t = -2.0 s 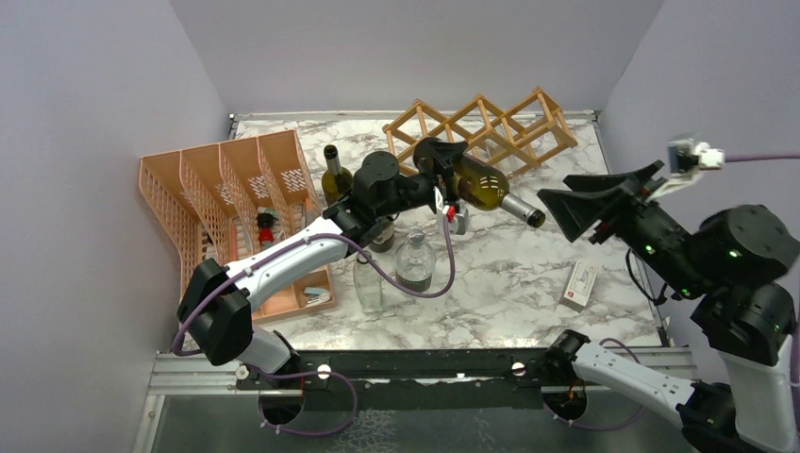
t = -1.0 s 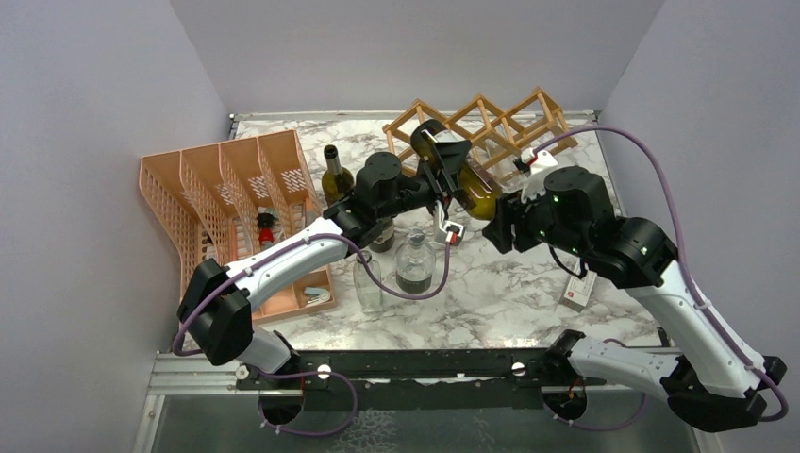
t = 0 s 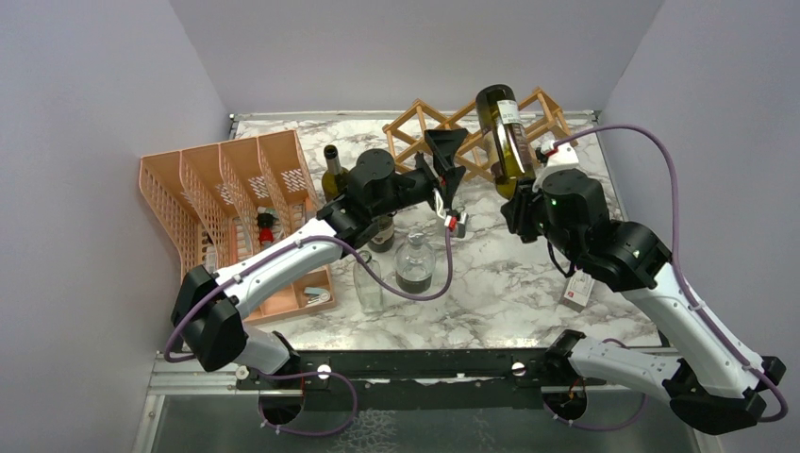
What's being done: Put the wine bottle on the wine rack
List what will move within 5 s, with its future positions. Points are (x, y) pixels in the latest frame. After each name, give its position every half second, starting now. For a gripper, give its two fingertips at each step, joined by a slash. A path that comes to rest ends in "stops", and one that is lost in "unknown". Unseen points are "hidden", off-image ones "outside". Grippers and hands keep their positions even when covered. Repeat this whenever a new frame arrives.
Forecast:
green wine bottle with silver neck: (506, 145) (493, 179) (497, 182) (491, 186) (488, 181) (483, 160) (480, 152) (478, 143) stops
robot's left gripper: (468, 132)/(466, 168) (417, 78)/(456, 120) (383, 115)/(428, 135) (378, 124)/(422, 142) (378, 126)/(422, 144) (374, 136)/(417, 157) (370, 141)/(413, 162) (373, 148)/(414, 169) (373, 149)/(414, 171) (371, 149)/(412, 170) (352, 144)/(397, 162)
robot's right gripper: (506, 206)/(518, 205) (498, 231)/(510, 230) (503, 237)/(514, 236) (497, 233)/(508, 232) (494, 225)/(505, 224) (488, 204)/(498, 202) (485, 193)/(495, 191) (480, 179)/(495, 177) (478, 165)/(495, 162) (477, 161)/(497, 158) (434, 217)/(448, 203)

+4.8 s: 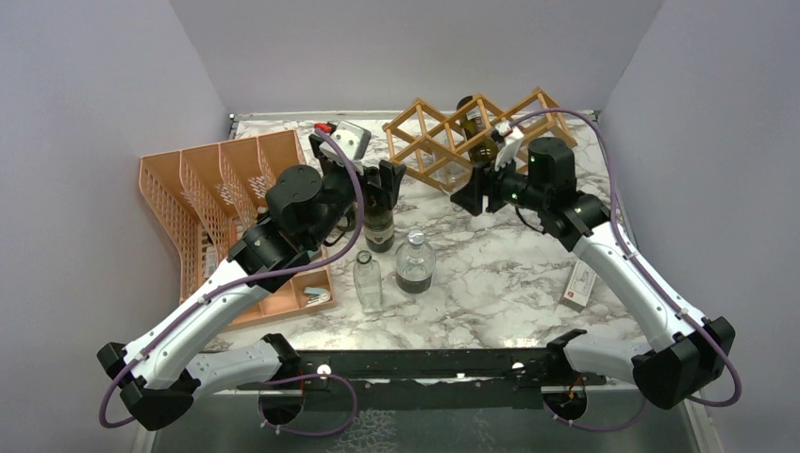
slim clear glass bottle: (368, 283) (368, 283) (368, 283) (369, 283) (386, 285) (420, 292) (465, 267) (471, 236) (472, 213) (479, 199) (476, 189)
robot's left gripper: (360, 146)/(404, 165) (342, 143)/(388, 158) (299, 135)/(350, 143) (300, 134)/(350, 141) (305, 136)/(355, 144) (340, 151)/(385, 169) (395, 169)/(428, 199) (442, 188)/(463, 223) (463, 197)/(478, 235) (473, 200)/(483, 224) (470, 180)/(475, 206)
robot's right gripper: (451, 198)/(467, 188) (410, 235)/(423, 217) (374, 260)/(382, 235) (355, 272)/(359, 254) (367, 272)/(368, 260) (417, 273)/(421, 260) (468, 231)/(478, 223) (494, 187)/(508, 184) (488, 178)/(501, 176) (492, 177)/(508, 176) (515, 199)/(536, 195)

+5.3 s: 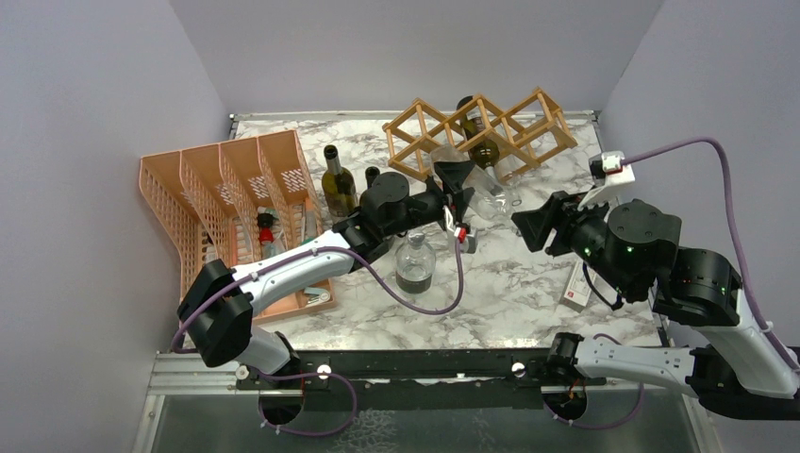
slim clear glass bottle: (475, 183) (474, 178) (472, 174) (474, 174) (475, 174) (476, 174) (481, 171) stops
robot's left gripper: (475, 165)/(475, 188) (485, 169)/(480, 186) (489, 171)/(482, 186) (493, 174)/(485, 186) (492, 175)/(483, 188) (492, 167)/(482, 189) (489, 160)/(481, 187) (490, 174)/(478, 196) (494, 167)/(487, 182) (495, 178)/(485, 191) (491, 180)/(482, 192)
robot's right gripper: (514, 213)/(537, 208) (490, 234)/(513, 227) (483, 243)/(503, 239) (480, 243)/(506, 239) (481, 244)/(503, 240) (485, 240)/(506, 236) (489, 234)/(510, 231) (490, 222)/(500, 220) (495, 230)/(506, 227) (488, 229)/(515, 225) (476, 235)/(502, 231)

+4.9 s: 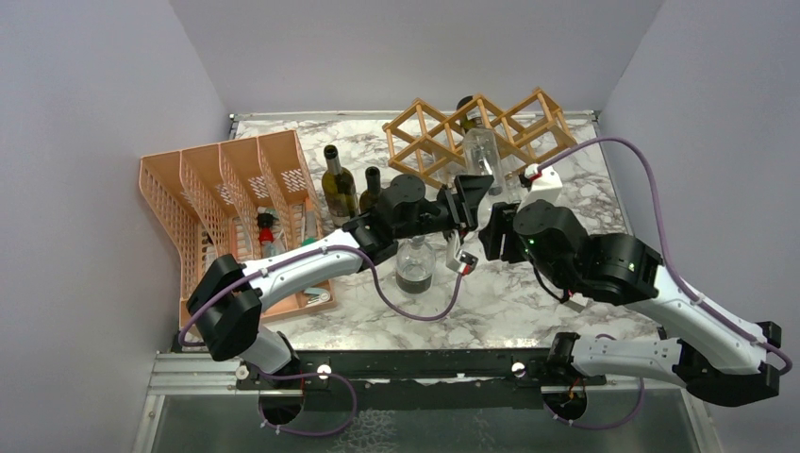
slim clear glass bottle: (485, 168) (480, 167) (474, 166) (480, 158) (484, 170) (453, 185) (440, 183) (433, 174) (429, 162) (425, 154) (424, 154)
robot's left gripper: (493, 180)/(484, 192) (488, 180)/(478, 191) (483, 175)/(474, 187) (482, 162)/(473, 186) (450, 139)/(459, 176) (384, 109)/(430, 133) (373, 141)/(419, 158) (362, 152)/(407, 168) (359, 153)/(405, 169) stops
robot's right gripper: (482, 232)/(507, 229) (470, 221)/(501, 218) (468, 209)/(492, 206) (471, 194)/(496, 191) (477, 200)/(502, 197) (455, 209)/(478, 205) (437, 215)/(458, 210) (426, 202)/(446, 200) (420, 184)/(439, 184) (414, 167)/(433, 168) (407, 165)/(435, 166)

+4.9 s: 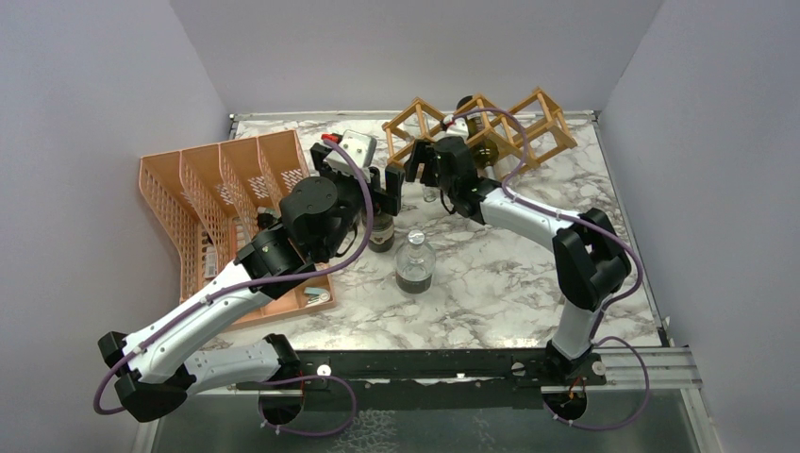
olive wine bottle with black neck: (378, 214) (378, 214) (378, 214) (378, 215) (381, 217) (384, 212) (390, 194) (398, 193) (403, 196) (417, 188) (431, 177)
robot's left gripper: (356, 157)/(402, 172) (352, 157)/(398, 172) (322, 153)/(371, 161) (279, 158)/(331, 159) (290, 173)/(339, 174) (330, 214)/(371, 224) (357, 206)/(395, 220) (369, 196)/(404, 216) (389, 192)/(415, 223) (399, 184)/(421, 216) (417, 147)/(430, 181)
robot's right gripper: (407, 165)/(434, 167) (420, 164)/(451, 164) (403, 191)/(428, 177) (359, 194)/(379, 177) (359, 188)/(367, 180) (375, 181)/(384, 173) (383, 160)/(392, 153) (397, 157)/(406, 150) (408, 168)/(415, 159) (426, 186)/(442, 165) (482, 188)/(505, 164)

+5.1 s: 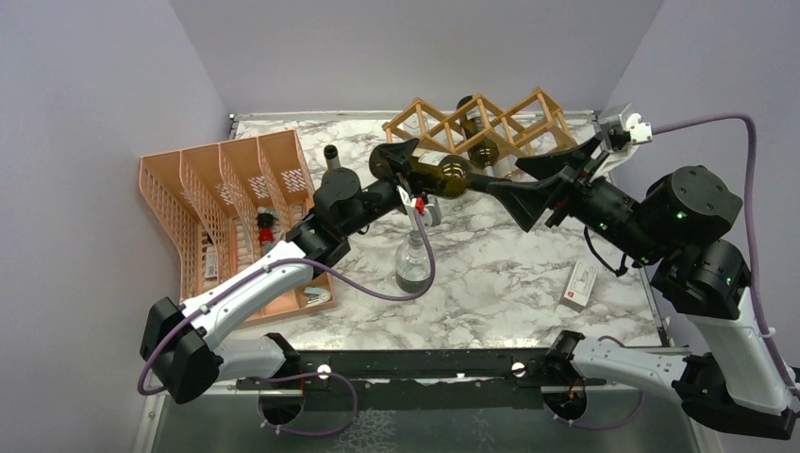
olive wine bottle with black neck: (432, 175) (435, 175) (436, 179) (435, 173) (444, 151) (451, 131) (526, 152) (549, 169) (545, 190) (543, 178) (541, 167)
robot's left gripper: (420, 141)/(431, 174) (438, 146)/(436, 173) (446, 148)/(438, 171) (443, 149)/(434, 172) (441, 143)/(431, 170) (437, 127)/(437, 161) (386, 93)/(430, 119) (371, 140)/(413, 153) (362, 145)/(405, 159) (354, 143)/(398, 156) (370, 144)/(410, 161)
robot's right gripper: (488, 182)/(513, 160) (462, 212)/(489, 190) (458, 235)/(474, 224) (450, 236)/(468, 225) (457, 231)/(467, 225) (479, 185)/(490, 181) (537, 200)/(550, 200) (545, 232)/(557, 234) (539, 236)/(550, 237) (537, 222)/(549, 222) (540, 207)/(551, 206)

